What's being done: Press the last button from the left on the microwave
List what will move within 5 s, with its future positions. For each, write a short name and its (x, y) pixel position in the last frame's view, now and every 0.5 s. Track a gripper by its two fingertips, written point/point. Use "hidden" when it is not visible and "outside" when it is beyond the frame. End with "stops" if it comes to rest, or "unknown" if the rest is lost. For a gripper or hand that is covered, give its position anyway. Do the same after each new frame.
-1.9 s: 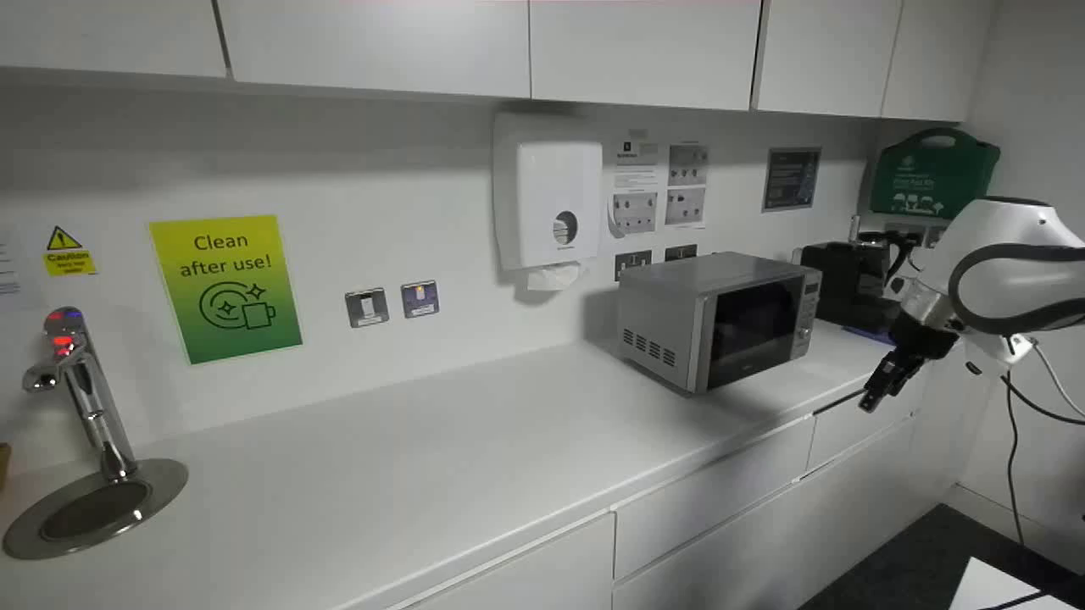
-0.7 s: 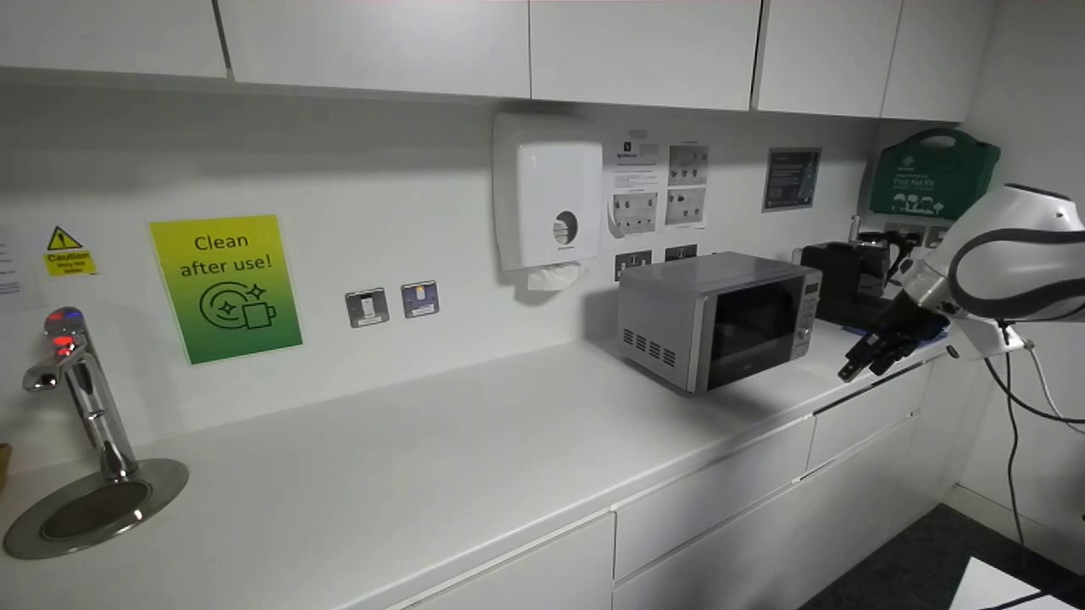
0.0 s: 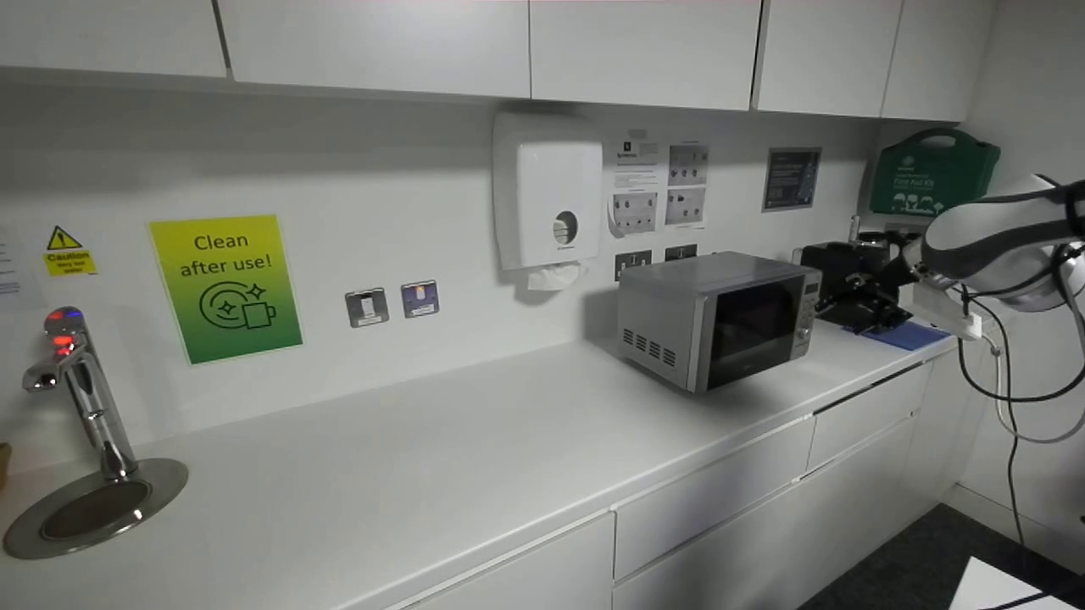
gripper: (854, 331)/(817, 315) (846, 334)/(809, 312) (846, 334)/(809, 312) (865, 295)/(837, 263) (857, 258)/(844, 221) (860, 244)/(849, 207) (860, 246)/(850, 209) (860, 246)/(849, 209) (872, 248)/(860, 211) (879, 268)/(870, 231) (857, 294)/(850, 259)

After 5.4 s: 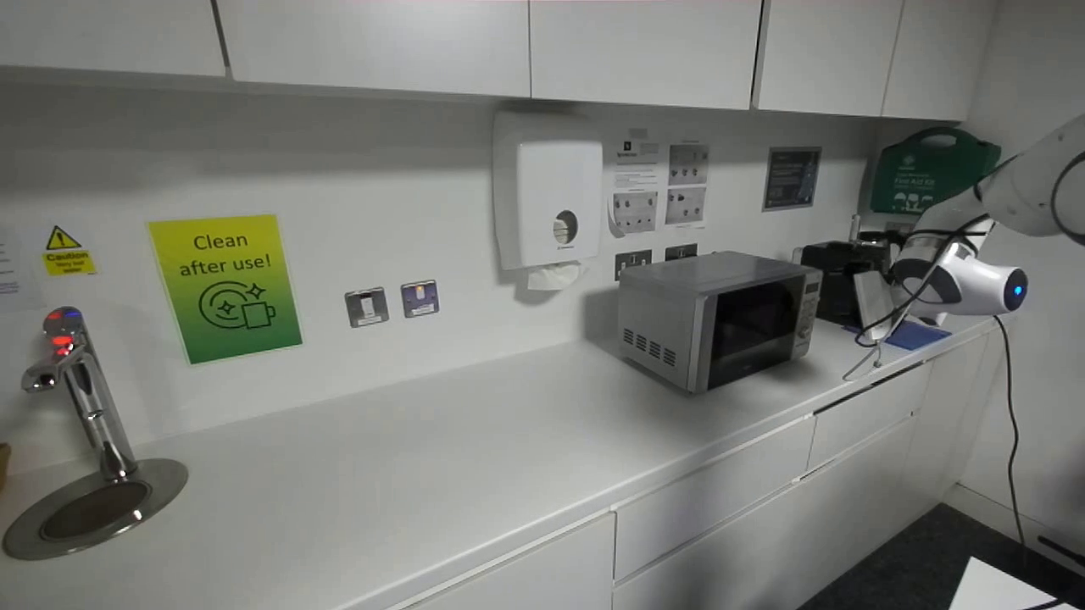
gripper: (841, 313)/(833, 278) (836, 326)/(827, 295) (834, 306)/(831, 294) (831, 305)/(831, 305) (823, 308)/(823, 308) (815, 313)/(815, 313) (818, 322)/(818, 322) stops

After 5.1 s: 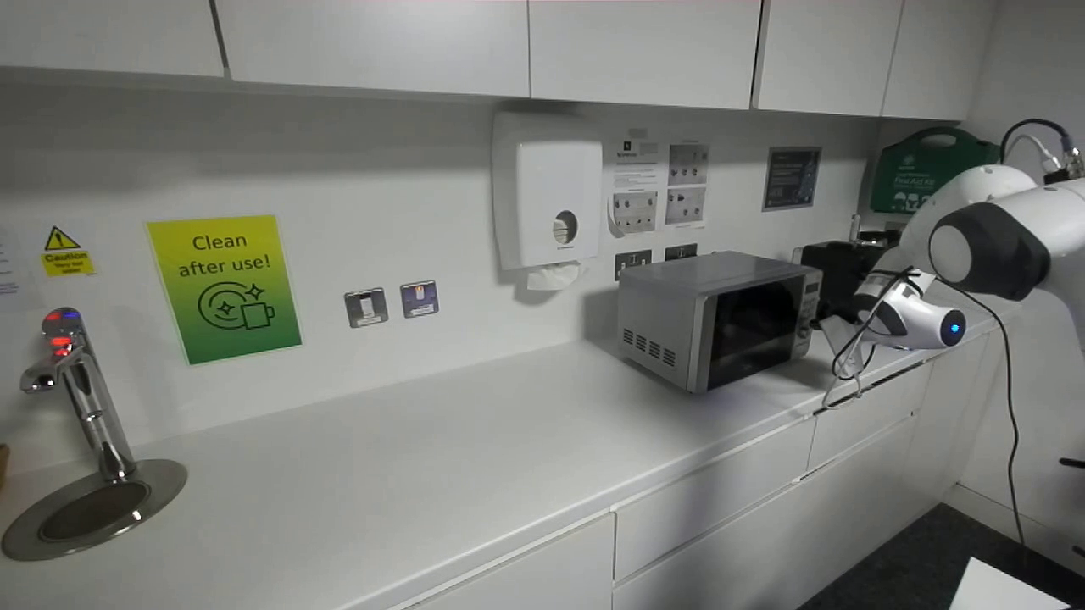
gripper: (812, 326)/(812, 326) (808, 324)/(808, 324) (808, 324)/(808, 324) (806, 325)/(806, 325) (806, 325)/(806, 325) (806, 325)/(806, 325) (803, 324)/(803, 324) (804, 320)/(804, 320) (843, 343)/(843, 343) (838, 398)/(838, 398) (863, 436)/(863, 436)

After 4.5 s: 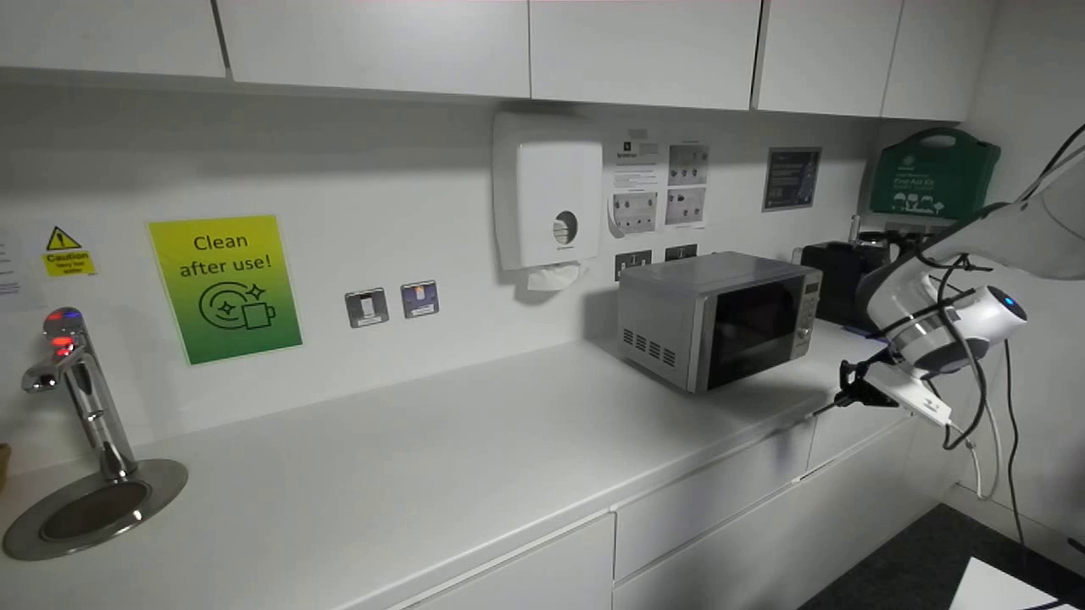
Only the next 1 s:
gripper: (839, 403)/(839, 403) (863, 434)/(863, 434) (871, 382)/(871, 382)

